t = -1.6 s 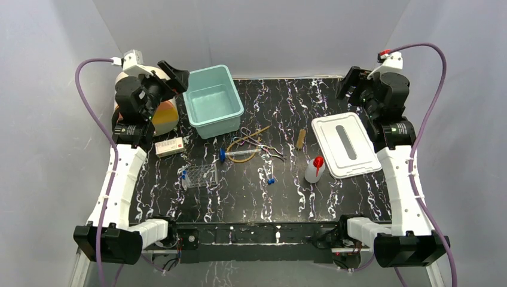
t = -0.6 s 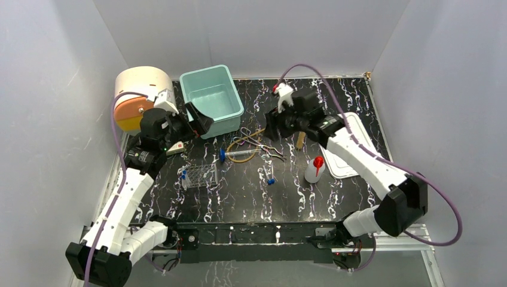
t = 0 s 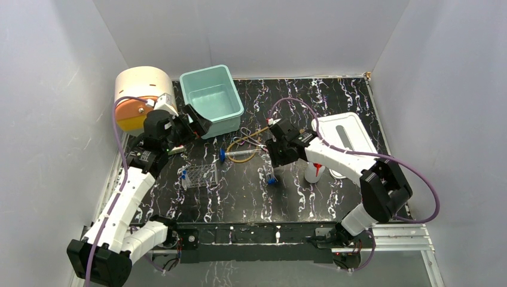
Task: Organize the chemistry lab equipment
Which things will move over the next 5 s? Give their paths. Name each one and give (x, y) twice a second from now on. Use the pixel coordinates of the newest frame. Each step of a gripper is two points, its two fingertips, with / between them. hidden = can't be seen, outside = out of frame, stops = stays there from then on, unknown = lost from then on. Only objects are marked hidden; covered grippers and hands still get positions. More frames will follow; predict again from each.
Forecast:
blue-capped test tube: (272, 171) (272, 171) (273, 171) (275, 170) (267, 157) (257, 143) (252, 141) (250, 140) (250, 140) (250, 123) (247, 95)
robot's left gripper: (192, 132)/(211, 122) (193, 132)/(212, 123) (193, 133)/(212, 123) (194, 133)/(213, 123) (215, 137)/(230, 129) (235, 127)/(241, 117) (244, 130)/(249, 125) (246, 132)/(248, 130) (246, 133)/(248, 132) (242, 113)/(243, 112) (235, 87)/(235, 84)
robot's right gripper: (273, 165)/(282, 162) (273, 170)/(281, 168) (271, 169)/(278, 167) (274, 168)/(276, 167) (266, 149)/(268, 148) (254, 137)/(255, 136) (248, 134)/(250, 132) (246, 135)/(247, 134) (244, 137)/(249, 133) (264, 105)/(276, 105) (268, 83)/(276, 93)

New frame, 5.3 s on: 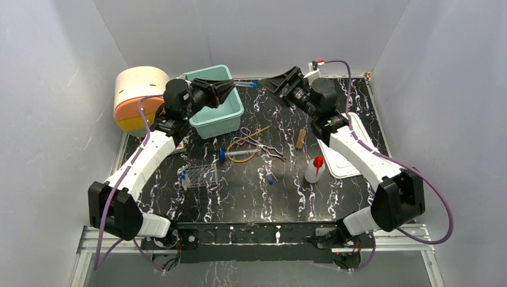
blue-capped test tube: (245, 84) (245, 88) (244, 89) (245, 91) (245, 102) (224, 136) (204, 154) (186, 166) (185, 169) stops
robot's left gripper: (234, 84)/(234, 81) (234, 89)/(233, 86) (234, 89)/(233, 86) (233, 91)/(232, 88) (225, 106)/(223, 84) (164, 93)/(183, 74) (132, 75)/(159, 58) (111, 76)/(142, 59) (72, 78)/(109, 59) (60, 78)/(101, 58) (64, 77)/(104, 58)
robot's right gripper: (260, 81)/(267, 90) (251, 79)/(255, 85) (250, 83)/(253, 86) (250, 86)/(251, 88) (251, 91)/(252, 92) (237, 112)/(239, 111) (212, 142)/(213, 141) (193, 163)/(194, 161) (189, 169)/(191, 167) stops

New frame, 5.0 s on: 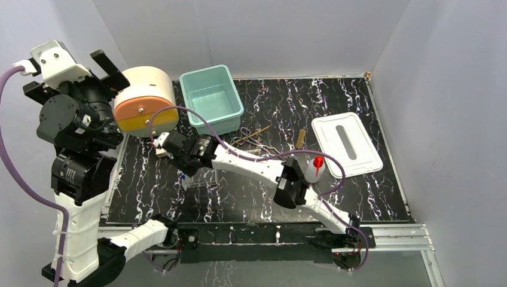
robot's right gripper: (187, 172)/(189, 170) (187, 175)/(189, 173) (188, 176)/(189, 174) (187, 178)/(189, 175) (186, 180)/(188, 175) (188, 178)/(191, 173) (182, 178)/(188, 170) (176, 175)/(185, 163) (177, 177)/(187, 163) (179, 176)/(187, 165) (183, 176)/(189, 166)

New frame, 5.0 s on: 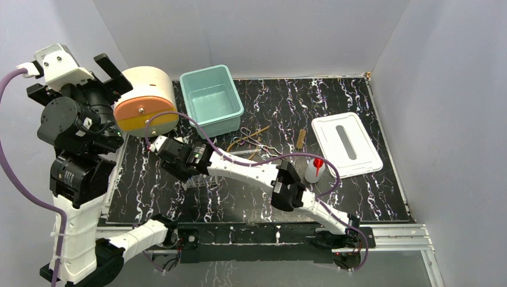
blue-capped test tube: hidden hidden hidden (269, 174) hidden (269, 174) (269, 174) (269, 174) hidden hidden (235, 155)
robot's left gripper: (69, 79)/(109, 61) (69, 79)/(109, 61) (75, 76)/(115, 59) (92, 75)/(130, 61) (166, 86)/(194, 75) (188, 109)/(212, 97) (191, 113)/(214, 100) (196, 139)/(218, 126) (211, 143)/(225, 129) (228, 148)/(233, 142) (230, 151)/(232, 149)
robot's right gripper: (182, 176)/(189, 166) (181, 175)/(188, 165) (185, 166)/(195, 156) (241, 157)/(253, 152) (266, 181)/(277, 178) (269, 179)/(277, 176) (266, 178)/(271, 176) (270, 175)/(272, 174) (247, 157)/(249, 156) (235, 155)/(236, 154) (232, 156)/(233, 155)

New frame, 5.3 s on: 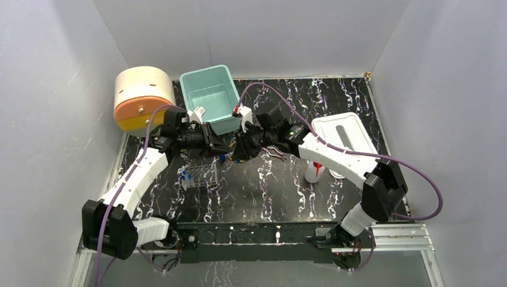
blue-capped test tube: (234, 155) (235, 134) (234, 109) (232, 97) (231, 99) (231, 102) (232, 111) (214, 139) (189, 166) (184, 168) (183, 171)
robot's left gripper: (230, 151)/(231, 150) (231, 130)/(232, 128) (230, 103)/(230, 100) (230, 101)/(229, 98) (228, 101)/(228, 98) (228, 102)/(228, 99) (214, 121)/(216, 99) (157, 102)/(174, 82) (132, 85)/(155, 64) (128, 80)/(152, 59) (133, 80)/(156, 59)
robot's right gripper: (232, 158)/(234, 156) (237, 131)/(249, 127) (237, 105)/(247, 110) (236, 93)/(239, 95) (235, 95)/(239, 97) (238, 99)/(239, 99) (241, 104)/(243, 104) (216, 142)/(218, 140) (187, 162)/(189, 159) (184, 168)/(185, 165) (186, 169)/(187, 167)

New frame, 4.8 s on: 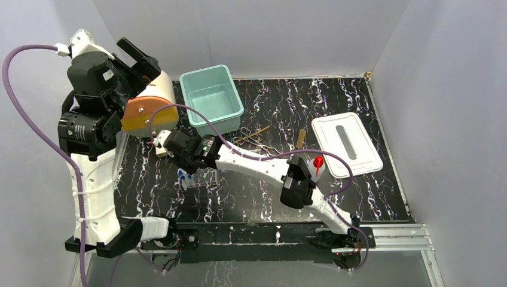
robot's left gripper: (131, 79)/(154, 59) (134, 81)/(157, 60) (134, 81)/(158, 60) (134, 81)/(158, 60) (134, 81)/(158, 60) (136, 82)/(159, 61) (131, 96)/(155, 76) (142, 130)/(154, 120) (150, 159)/(158, 152) (150, 162)/(158, 154) (143, 160)/(151, 151)
robot's right gripper: (186, 168)/(188, 166) (186, 172)/(187, 169) (185, 173)/(187, 171) (185, 172)/(187, 170) (187, 175)/(189, 171) (184, 173)/(187, 167) (198, 172)/(202, 167) (203, 180)/(207, 176) (198, 181)/(201, 177) (190, 176)/(193, 173) (193, 177)/(197, 172)

